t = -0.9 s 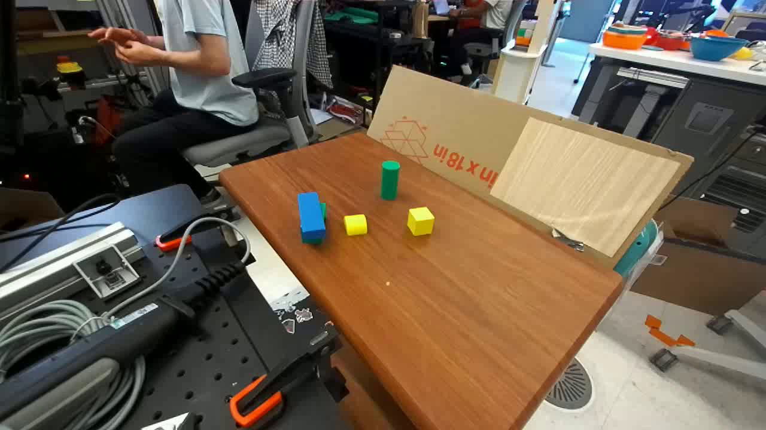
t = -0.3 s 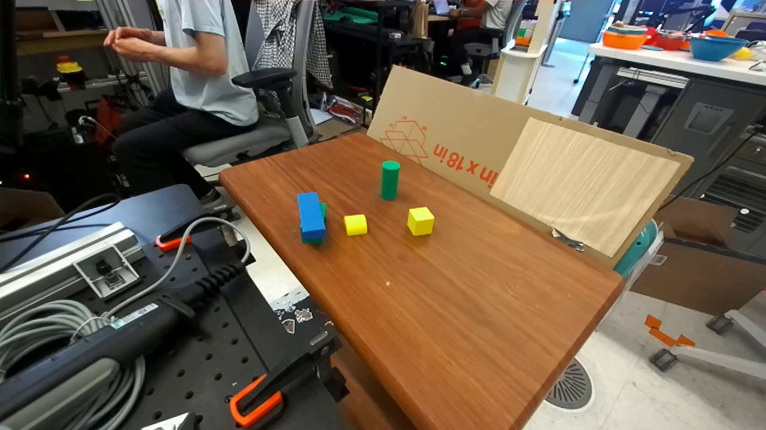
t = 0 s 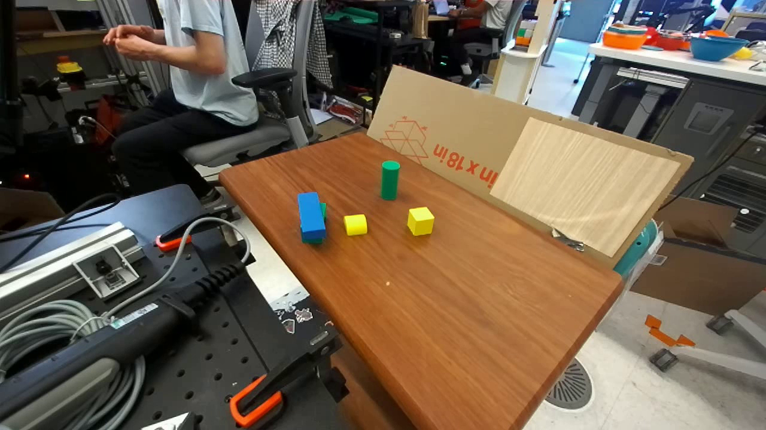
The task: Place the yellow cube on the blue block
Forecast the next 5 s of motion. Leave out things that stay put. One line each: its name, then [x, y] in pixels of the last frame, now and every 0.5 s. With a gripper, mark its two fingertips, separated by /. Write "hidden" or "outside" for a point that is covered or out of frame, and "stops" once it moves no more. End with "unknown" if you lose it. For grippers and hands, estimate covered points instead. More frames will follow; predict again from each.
gripper: outside outside outside outside outside [364, 91]/[327, 66] [383, 190]/[354, 154] [405, 223]/[376, 188] [427, 232]/[397, 198] [432, 244]/[410, 219] [433, 233]/[421, 221]

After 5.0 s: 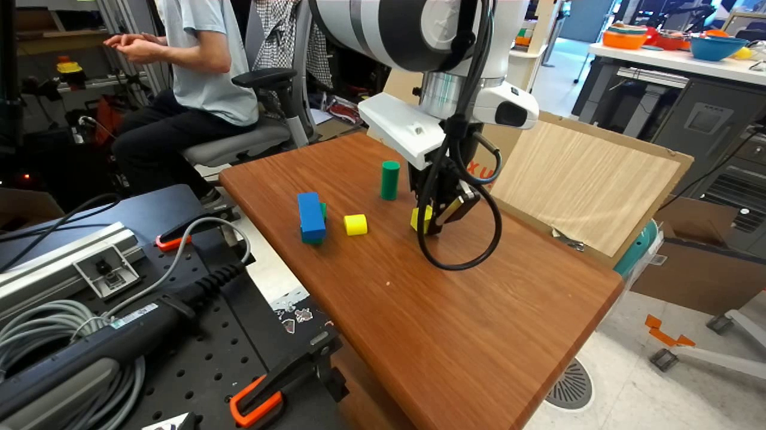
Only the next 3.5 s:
yellow cube: [423, 220] [378, 177] [341, 177] [304, 180] [283, 187] [302, 208] stops
gripper: [433, 233]/[421, 221] [392, 193]/[380, 183] [308, 168]/[295, 158] [292, 185]/[279, 174] [304, 202]/[291, 192] [323, 223]/[311, 212] [323, 226]/[312, 216] [323, 219]/[304, 202]

